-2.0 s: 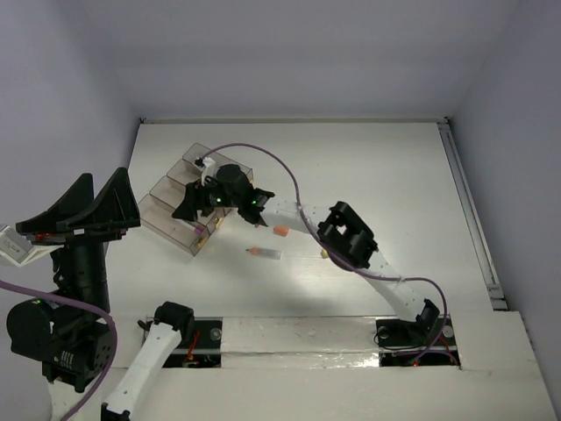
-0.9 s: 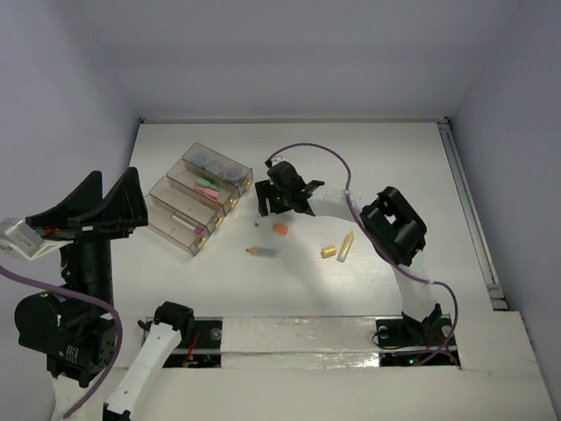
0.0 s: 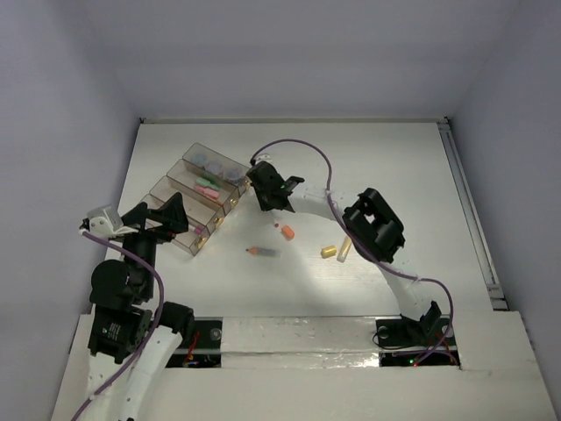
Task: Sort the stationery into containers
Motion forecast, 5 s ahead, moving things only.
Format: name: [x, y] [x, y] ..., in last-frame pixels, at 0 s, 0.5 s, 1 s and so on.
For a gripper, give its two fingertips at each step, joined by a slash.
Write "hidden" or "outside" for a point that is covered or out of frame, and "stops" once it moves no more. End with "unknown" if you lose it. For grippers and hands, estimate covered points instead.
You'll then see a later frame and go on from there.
white pen with pink cap: [270, 210] [271, 212] [237, 188] [193, 204] [177, 223] [174, 238] stops
robot's left gripper: [146, 200]/[180, 191] [149, 200]/[183, 191] [151, 199]/[185, 191] [151, 199]/[185, 190] [151, 199]/[185, 190] [151, 199]/[185, 190] [153, 198]/[183, 191] [185, 192]/[186, 192] [260, 244]/[261, 244] [265, 264]/[267, 263] [255, 259]/[257, 258]
robot's right gripper: [267, 202]/[269, 201] [270, 202]/[270, 202] [231, 178]/[232, 178] [178, 202]/[178, 202] [166, 210]/[167, 210] [166, 213]/[170, 210] [172, 217]/[176, 214] [235, 190]/[238, 188] [298, 201]/[302, 199] [321, 226]/[327, 224] [323, 231]/[332, 227]

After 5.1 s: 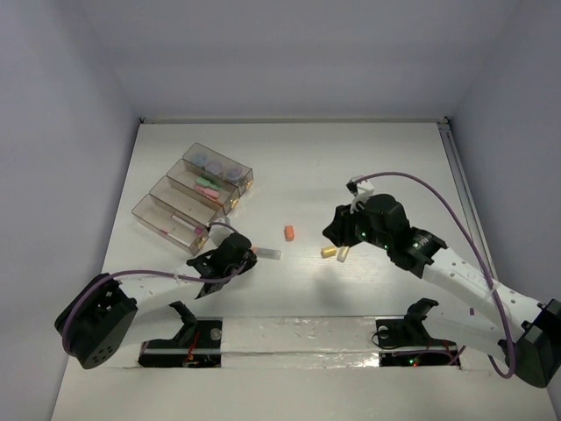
robot's left gripper: [252, 256]/[254, 255] [254, 242]/[256, 241] [255, 232]/[257, 231] [259, 256]/[269, 255] [259, 253]/[272, 253] [262, 251]/[275, 251] [265, 248]/[276, 248] [261, 252]/[274, 253] [264, 252]/[270, 253] [257, 247]/[264, 247] [250, 236]/[257, 236]
robot's right gripper: [322, 232]/[331, 228] [318, 231]/[328, 227] [316, 229]/[327, 224] [312, 230]/[327, 224] [310, 230]/[325, 224] [309, 233]/[324, 226] [307, 233]/[322, 227] [305, 236]/[316, 233] [299, 238]/[304, 237] [282, 240]/[282, 240] [284, 239]/[284, 239]

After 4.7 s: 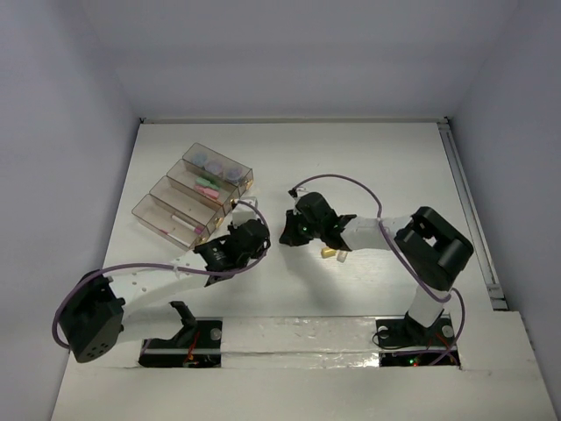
orange highlighter cap: hidden hidden [290, 229] [290, 227] [289, 227] [288, 227] [287, 225] [287, 224] [289, 223] [293, 223] [296, 208]
robot's right gripper: [279, 240]/[279, 240] [289, 237]/[289, 237] [296, 232]/[296, 232] [296, 227]/[296, 227] [287, 227]/[301, 223] [280, 232]/[295, 229] [276, 228]/[293, 225] [277, 223]/[292, 220] [282, 221]/[295, 217] [288, 219]/[295, 216] [287, 202]/[294, 200]

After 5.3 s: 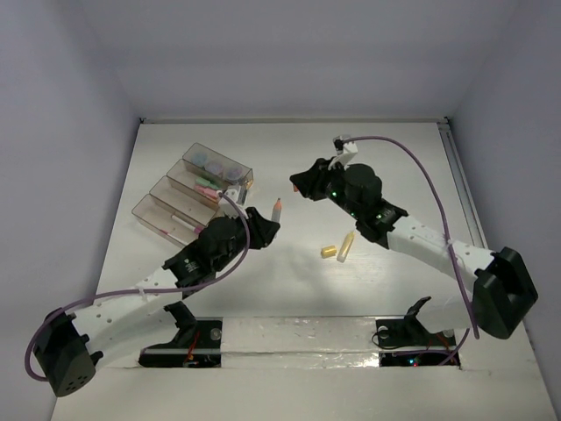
orange-tipped grey highlighter: [274, 218] [287, 216] [290, 212] [288, 212] [288, 210] [288, 210] [287, 211] [289, 209] [289, 207] [289, 205] [292, 199]
robot's left gripper: [272, 224]/[277, 224] [289, 220]/[293, 221] [287, 217]/[289, 218] [286, 217]/[288, 218] [286, 216]/[287, 217] [286, 215]/[287, 216] [284, 216]/[285, 217] [288, 214]/[289, 215] [288, 213]/[289, 214] [287, 207]/[288, 208] [289, 201]/[289, 203]
robot's right gripper: [292, 175]/[299, 174] [295, 164]/[298, 164] [293, 165]/[295, 165] [294, 164]/[295, 164] [293, 166]/[294, 165] [289, 170]/[289, 169] [291, 172]/[291, 171] [289, 175]/[288, 174] [289, 177]/[288, 176] [292, 176]/[291, 175] [301, 174]/[300, 171]

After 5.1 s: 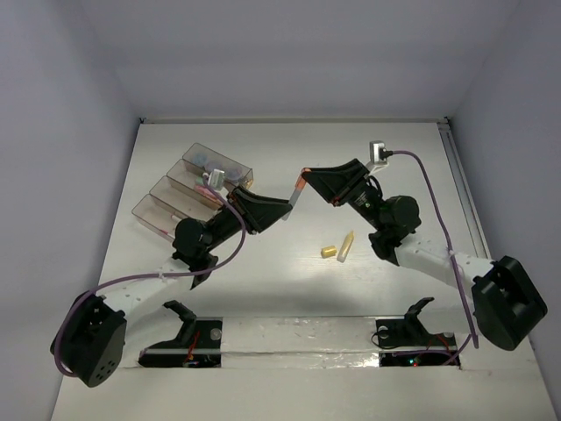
orange highlighter cap: [302, 178] [306, 173] [308, 171] [298, 178] [270, 175] [237, 168] [189, 183] [171, 194] hidden [184, 210] [184, 210]
orange-tipped grey highlighter: [293, 198] [296, 193] [298, 191] [298, 200] [278, 194] [251, 185] [204, 197] [187, 207] [194, 216] hidden hidden
robot's left gripper: [289, 200]/[289, 202] [294, 196]/[294, 198] [294, 190]/[295, 192] [298, 197]/[299, 199] [284, 184]/[285, 187] [248, 182]/[252, 182] [196, 198]/[200, 194] [180, 207]/[184, 203] [184, 209]/[187, 204] [185, 205]/[198, 192] [291, 215]/[307, 215]
robot's right gripper: [302, 174]/[301, 171] [303, 170]/[303, 167] [307, 168]/[307, 164] [292, 176]/[293, 173] [285, 198]/[289, 187] [295, 205]/[304, 194] [306, 218]/[324, 210] [308, 221]/[327, 213] [309, 221]/[328, 212] [309, 221]/[328, 212] [336, 207]/[357, 203]

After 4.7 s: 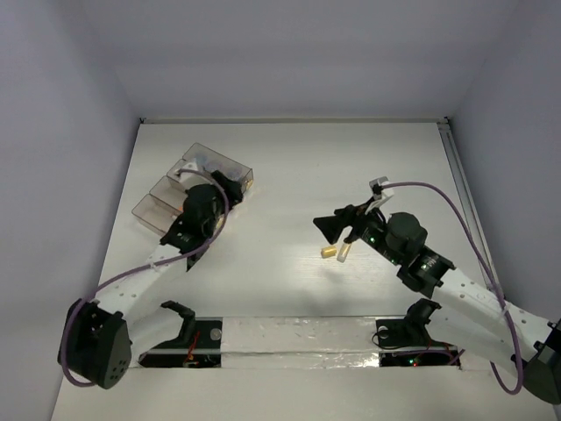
yellow highlighter: [345, 246] [345, 246] hidden hidden hidden hidden hidden [320, 211] [284, 210] [257, 211] [249, 210]
robot's left gripper: [224, 191]/[238, 184] [330, 231]/[346, 234] [342, 240]/[355, 245] [341, 244]/[353, 249] [341, 247]/[351, 251] [345, 248]/[352, 251] [346, 248]/[351, 251] [347, 212]/[354, 214] [273, 210]/[279, 210] [253, 215]/[259, 216] [247, 213]/[253, 214]
robot's right gripper: [315, 217]/[335, 210] [357, 200]/[377, 199] [381, 201]/[400, 202] [378, 202]/[397, 202] [380, 202]/[399, 202] [381, 202]/[400, 202] [383, 201]/[401, 202] [377, 195]/[396, 194] [333, 218]/[348, 213] [324, 260]/[341, 244] [322, 263]/[335, 246]

